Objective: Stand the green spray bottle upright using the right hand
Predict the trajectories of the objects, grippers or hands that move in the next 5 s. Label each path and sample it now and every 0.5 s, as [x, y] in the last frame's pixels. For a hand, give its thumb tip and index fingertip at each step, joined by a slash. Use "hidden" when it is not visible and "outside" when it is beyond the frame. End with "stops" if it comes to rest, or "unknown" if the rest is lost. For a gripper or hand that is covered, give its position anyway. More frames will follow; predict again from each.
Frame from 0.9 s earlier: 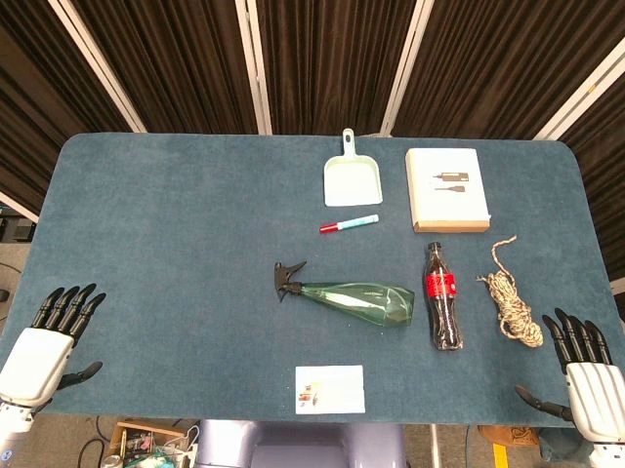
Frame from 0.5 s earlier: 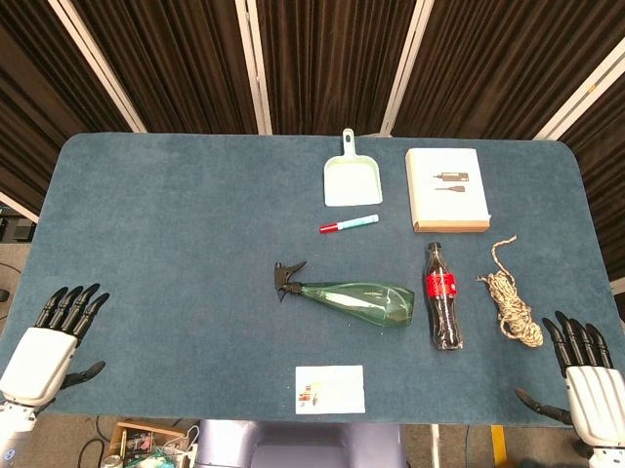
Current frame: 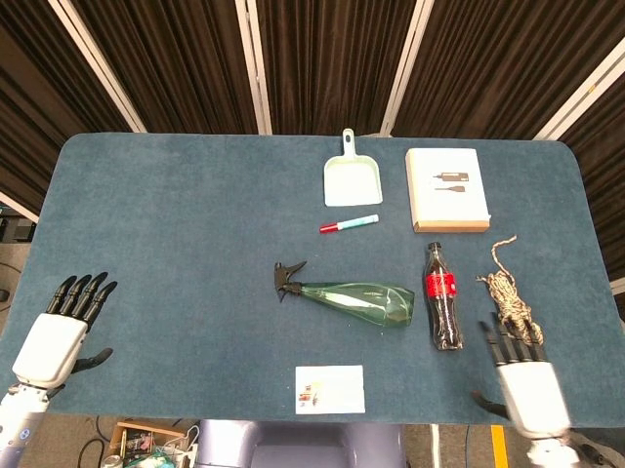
green spray bottle: [355, 298] [355, 298] [355, 298] [355, 298] [355, 298] [364, 303] [370, 297] [366, 288] [346, 283] [346, 278] [362, 280]
left robot hand: [112, 350]/[116, 283] [115, 345]/[120, 279] [112, 339]/[116, 272] [108, 335]/[110, 268] [107, 333]/[108, 267] [107, 331]/[107, 264] [108, 331]/[108, 264] [108, 333]/[108, 266] [110, 335]/[112, 267] [113, 336]/[116, 269] [115, 338]/[119, 271]
right robot hand: [473, 393]/[481, 323] [420, 371]/[417, 304] [363, 347]/[354, 296] [329, 324]/[320, 285] [320, 309]/[313, 274] [314, 305]/[315, 262] [298, 297]/[320, 252] [293, 292]/[316, 242] [299, 292]/[322, 247] [321, 287]/[342, 253] [345, 283]/[357, 263]

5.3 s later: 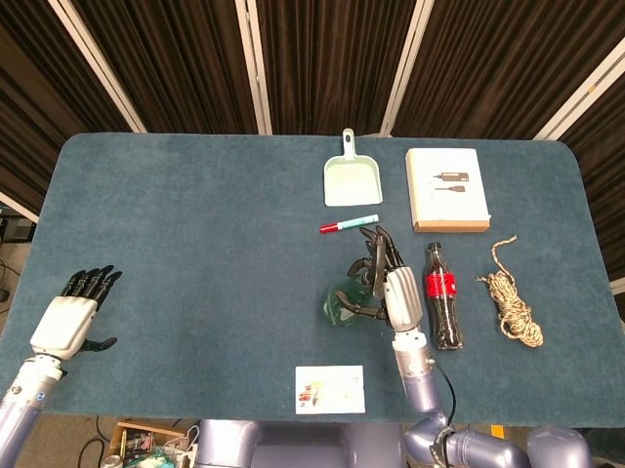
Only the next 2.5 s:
right robot hand: [337, 292]/[349, 274] [340, 292]/[354, 273] [349, 293]/[373, 263] [353, 302]/[373, 247] [377, 316]/[398, 251] [481, 323]/[508, 262]

